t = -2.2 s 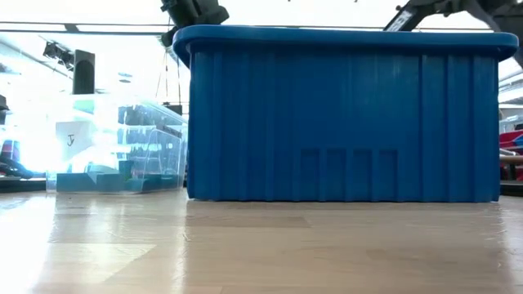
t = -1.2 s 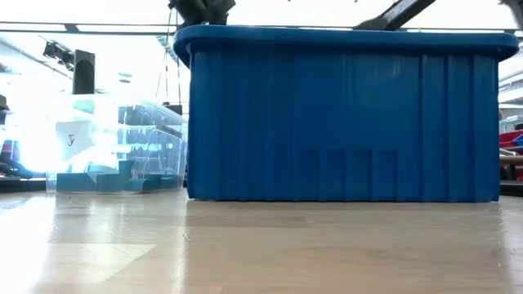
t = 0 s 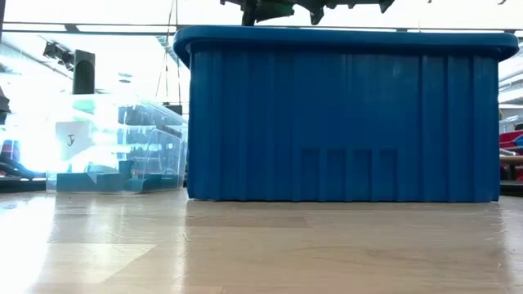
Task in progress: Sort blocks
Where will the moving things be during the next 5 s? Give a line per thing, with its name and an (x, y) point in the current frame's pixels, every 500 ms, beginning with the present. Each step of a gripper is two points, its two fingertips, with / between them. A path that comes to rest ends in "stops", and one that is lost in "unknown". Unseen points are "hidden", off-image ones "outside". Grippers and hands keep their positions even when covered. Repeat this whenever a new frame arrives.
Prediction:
green block: (276, 11) (253, 12) (189, 55) (156, 129) (152, 170) (153, 175) (153, 180) stops
robot's left gripper: (293, 11)/(297, 0) (256, 26)/(261, 21) (163, 67)/(170, 68) (146, 103)/(154, 106) (194, 59)/(205, 54) (245, 44)/(256, 36) (255, 98)/(268, 93) (264, 128)/(273, 128) (257, 171)/(263, 173) (257, 179)/(259, 181) (278, 125)/(280, 124)
robot's right gripper: outside outside/(294, 2) outside/(298, 13) outside/(298, 13) outside/(298, 14) outside/(298, 14) (303, 22)/(303, 39) (309, 63)/(311, 75) (319, 90)/(321, 101) (321, 97)/(323, 108) (335, 53)/(334, 64)

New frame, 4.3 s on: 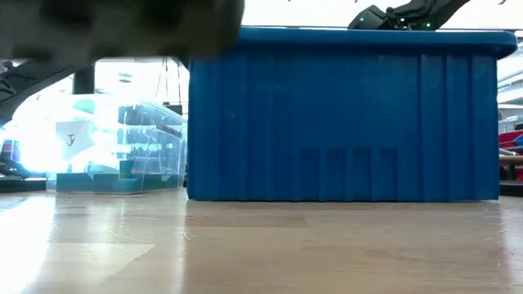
robot's left gripper: (254, 182)/(258, 185) (272, 152)/(274, 152) (282, 86)/(283, 82) (288, 54)/(287, 42) (290, 54)/(290, 42) (273, 60)/(278, 46) (274, 30)/(280, 25) (284, 26)/(288, 17) (286, 31)/(287, 28) (266, 29)/(267, 27) (192, 44)/(195, 44)
robot's right gripper: (321, 98)/(323, 108) (328, 81)/(330, 91) (336, 33)/(330, 41) (322, 46)/(310, 33) (303, 45)/(300, 40) (304, 43)/(302, 40) (298, 27)/(299, 28) (298, 17)/(298, 19) (297, 12)/(297, 14) (309, 7)/(310, 13) (324, 41)/(326, 46)

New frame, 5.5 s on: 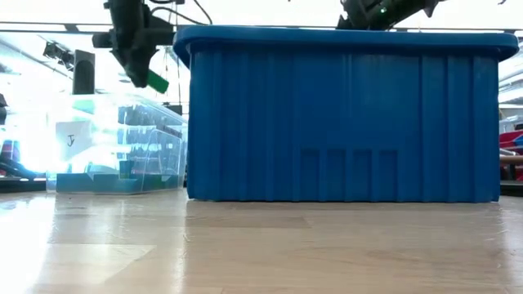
green block: (154, 79) (129, 139) (114, 180) stops
robot's left gripper: (140, 86)/(144, 87) (135, 92)/(143, 94) (137, 92)/(144, 93) (139, 92)/(146, 93) (167, 88)/(174, 88) (175, 86)/(182, 85) (175, 89)/(183, 88) (172, 91)/(181, 90) (181, 88)/(189, 87) (194, 83)/(201, 81) (202, 67)/(209, 66)

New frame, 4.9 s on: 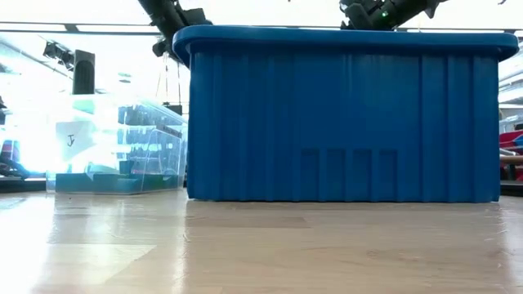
robot's left gripper: (200, 73)/(207, 71) (207, 57)/(214, 56) (217, 41)/(224, 38) (224, 19)/(232, 14) outside (277, 34)/(284, 29) (288, 66)/(295, 63) (291, 104)/(303, 100) (280, 136)/(287, 140) (272, 160)/(267, 169) (261, 171)/(258, 178)
robot's right gripper: (320, 58)/(322, 62) (321, 60)/(324, 64) (322, 62)/(325, 66) (323, 62)/(325, 66) (322, 62)/(324, 65) (322, 62)/(324, 65) (322, 62)/(324, 65) (322, 62)/(324, 65) (325, 73)/(327, 76) (325, 76)/(326, 79) (326, 85)/(327, 89)

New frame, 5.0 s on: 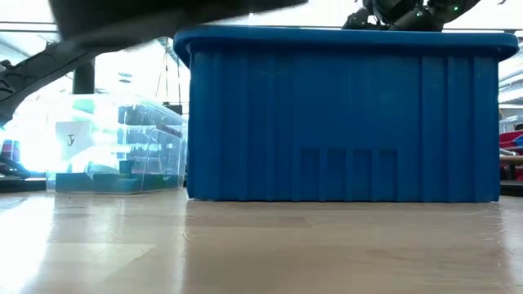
green block: hidden hidden hidden hidden hidden (129, 90) (134, 142) (135, 165) (132, 168) stops
robot's left gripper: (261, 171)/(258, 178) (264, 178)/(263, 179) (277, 130)/(277, 132) (249, 55)/(250, 55) (189, 47)/(191, 47) (142, 90)/(146, 90) (126, 106)/(137, 105) (187, 37)/(200, 26) (258, 49)/(270, 45) (272, 113)/(283, 112) (264, 156)/(272, 159)
robot's right gripper: (326, 85)/(327, 89) (326, 85)/(327, 89) (328, 77)/(329, 82) (328, 69)/(330, 75) (328, 69)/(330, 75) (325, 63)/(327, 69) (325, 63)/(328, 69) (324, 64)/(327, 70) (324, 78)/(329, 84) (325, 81)/(333, 88) (325, 82)/(333, 88)

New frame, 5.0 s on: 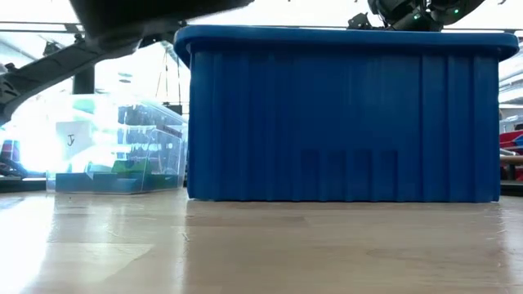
green block: hidden hidden hidden hidden hidden hidden hidden (215, 26) (177, 58) (130, 98) (116, 163)
robot's left gripper: (264, 156)/(272, 159) (260, 172)/(266, 174) (263, 163)/(266, 166) (265, 175)/(261, 178) (265, 173)/(264, 174) (278, 111)/(278, 112) (258, 55)/(259, 55) (229, 27)/(230, 27) (175, 46)/(176, 45) (139, 93)/(141, 93) (164, 70)/(177, 64)
robot's right gripper: (325, 82)/(333, 88) (325, 81)/(332, 88) (325, 81)/(332, 88) (328, 91)/(334, 97) stops

